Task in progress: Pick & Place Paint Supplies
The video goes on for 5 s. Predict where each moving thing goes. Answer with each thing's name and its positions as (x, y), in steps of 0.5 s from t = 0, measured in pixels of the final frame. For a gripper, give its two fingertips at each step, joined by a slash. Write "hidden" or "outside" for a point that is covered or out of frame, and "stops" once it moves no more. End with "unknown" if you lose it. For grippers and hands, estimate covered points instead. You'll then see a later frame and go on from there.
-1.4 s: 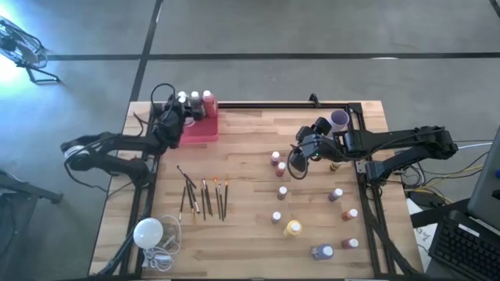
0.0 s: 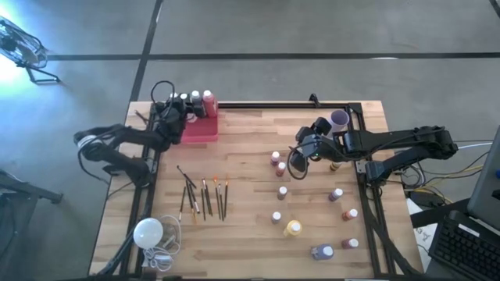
robot's left gripper: (183, 94)/(189, 94) (181, 92)/(187, 92) (181, 92)/(187, 92) (181, 91)/(188, 91) (180, 89)/(189, 89) (178, 71)/(188, 73) (211, 83)/(216, 92) (227, 120)/(229, 130) (226, 143)/(228, 153) (223, 148)/(225, 157) (222, 149)/(224, 158)
robot's right gripper: (290, 147)/(301, 132) (291, 146)/(300, 133) (291, 145)/(299, 133) (292, 145)/(299, 134) (292, 145)/(299, 134) (291, 146)/(300, 133) (291, 147)/(300, 132) (290, 148)/(300, 132) (288, 148)/(295, 134) (286, 139)/(292, 127) (295, 157)/(300, 147)

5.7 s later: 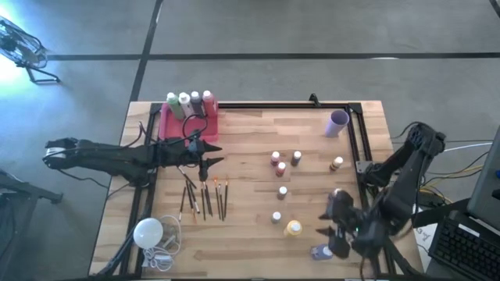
yellow paint bottle: (292, 229) (292, 229) (292, 229) (292, 229) (291, 230) (291, 230) (292, 229) (292, 230) (291, 230) (286, 227) (281, 225)
robot's left gripper: (222, 149)/(224, 158) (222, 149)/(224, 158) (222, 149)/(224, 158) (222, 149)/(224, 158) (222, 149)/(224, 158) (222, 149)/(224, 158) (222, 149)/(224, 158) (224, 152)/(225, 161) (234, 170)/(232, 180) (254, 194)/(250, 205) (267, 205)/(263, 216)
robot's right gripper: (318, 231)/(320, 220) (308, 235)/(313, 223) (302, 236)/(310, 222) (299, 240)/(308, 223) (293, 239)/(303, 222) (287, 237)/(296, 219) (287, 232)/(294, 219) (290, 235)/(294, 225) (287, 235)/(290, 225) (283, 231)/(285, 220) (278, 230)/(281, 220)

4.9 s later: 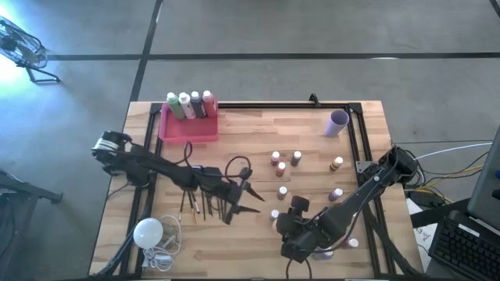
yellow paint bottle: (281, 225) (279, 226) (279, 226) (278, 226) (278, 225) (277, 224) (272, 224) (256, 209) (233, 174) (210, 133) (193, 110)
robot's left gripper: (265, 202)/(261, 213) (275, 215)/(269, 226) (284, 220)/(279, 231) (288, 221)/(282, 232) (289, 224)/(283, 234) (288, 225)/(284, 232) (285, 224)/(282, 231) (271, 215)/(267, 222) (235, 155)/(237, 163) (209, 109)/(215, 115) (188, 91)/(194, 94)
robot's right gripper: (279, 230)/(281, 219) (277, 231)/(279, 221) (277, 232)/(278, 221) (276, 232)/(277, 221) (275, 231)/(276, 220) (274, 232)/(276, 220) (274, 236)/(276, 220) (282, 242)/(286, 224) (287, 222)/(292, 204) (288, 180)/(297, 164) (297, 159)/(305, 148)

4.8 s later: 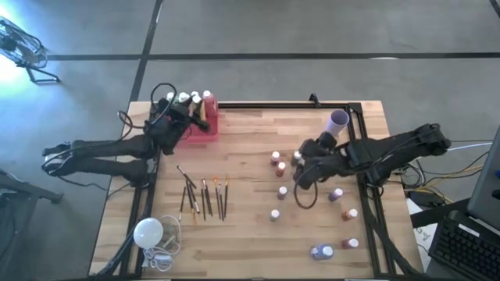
yellow paint bottle: (197, 108) (187, 111) (177, 114) (174, 118) (177, 116) stops
robot's left gripper: (195, 95)/(201, 98) (179, 92)/(186, 93) (169, 100)/(176, 100) (167, 105)/(173, 105) (171, 103)/(177, 103) (172, 102)/(179, 102) (173, 102)/(179, 102) (171, 101)/(181, 101) (180, 101)/(190, 104) (213, 131)/(217, 141) (222, 152)/(221, 163)
robot's right gripper: (295, 162)/(304, 150) (296, 161)/(303, 150) (296, 161)/(302, 151) (294, 161)/(302, 151) (294, 161)/(301, 151) (295, 161)/(300, 152) (295, 161)/(300, 153) (295, 161)/(300, 154) (296, 160)/(299, 154) (296, 159)/(299, 155) (290, 171)/(291, 167)

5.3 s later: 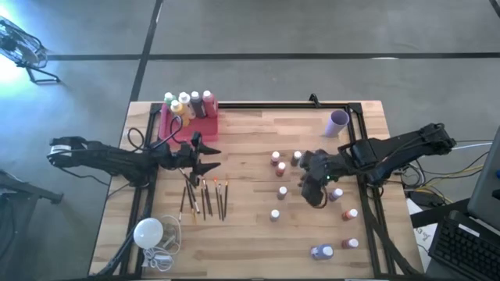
large purple paint bottle: (322, 252) (322, 252) (322, 252) (322, 252) (319, 251) (315, 250) (312, 249) (308, 245) (305, 238) (304, 237) (296, 241)
robot's right gripper: (300, 186)/(302, 182) (332, 223)/(336, 218) (342, 251)/(350, 244) (335, 265)/(341, 258) (326, 262)/(331, 255) (318, 257)/(325, 247) (312, 261)/(320, 248) (303, 251)/(311, 235) (300, 243)/(306, 231) (298, 240)/(302, 231) (289, 245)/(292, 234)

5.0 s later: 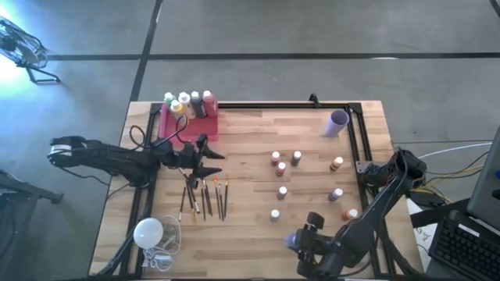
large purple paint bottle: (296, 241) (282, 226) (267, 211) (259, 194) (257, 188) (256, 187) (256, 187) (256, 187) (239, 171) (212, 145) (193, 123)
robot's left gripper: (225, 158)/(223, 170) (236, 177)/(231, 189) (243, 179)/(239, 191) (252, 181)/(247, 193) (257, 181)/(253, 194) (262, 182)/(258, 194) (261, 185)/(259, 192) (261, 185)/(259, 192) (255, 175)/(254, 182) (221, 131)/(225, 138) (195, 107)/(200, 111)
robot's right gripper: (289, 245)/(292, 234) (273, 231)/(275, 220) (261, 216)/(262, 206) (253, 199)/(254, 189) (250, 192)/(252, 182) (250, 193)/(252, 182) (250, 193)/(252, 183) (251, 195)/(252, 183) (255, 201)/(258, 184) (266, 206)/(270, 186) (266, 200)/(270, 181)

